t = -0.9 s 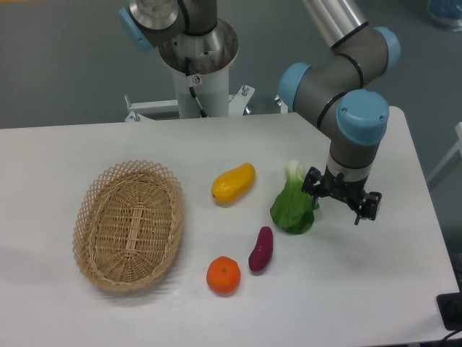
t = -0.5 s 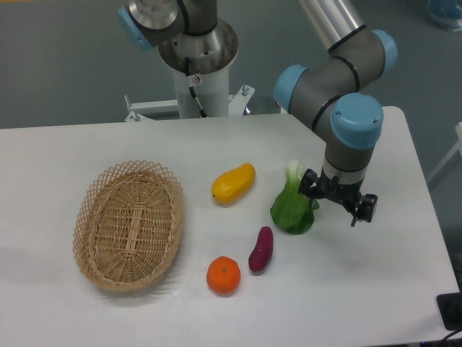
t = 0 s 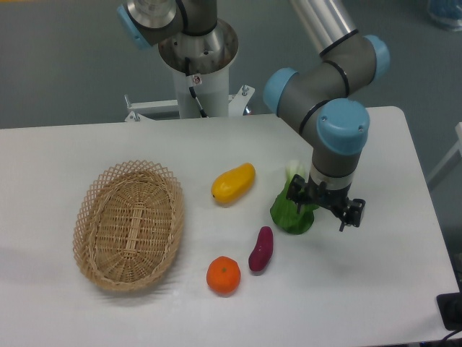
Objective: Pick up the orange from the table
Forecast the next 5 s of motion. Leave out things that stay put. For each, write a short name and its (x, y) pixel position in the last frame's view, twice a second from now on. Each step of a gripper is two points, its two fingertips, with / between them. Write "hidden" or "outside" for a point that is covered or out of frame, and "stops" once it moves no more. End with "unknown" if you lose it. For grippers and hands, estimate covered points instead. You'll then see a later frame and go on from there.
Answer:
orange fruit: (223, 275) (223, 275) (223, 275) (223, 275) (222, 276) (221, 276) (230, 278) (253, 261) (291, 226) (315, 215) (333, 208)
gripper: (341, 226)/(302, 210) (311, 241)/(271, 227) (272, 263)/(233, 249) (244, 274)/(208, 258) (241, 280)/(205, 264) (235, 281)/(208, 267) (244, 285)/(218, 273) (268, 267)/(240, 256) (305, 230)/(279, 219) (333, 219)/(306, 208) (348, 214)/(321, 202)

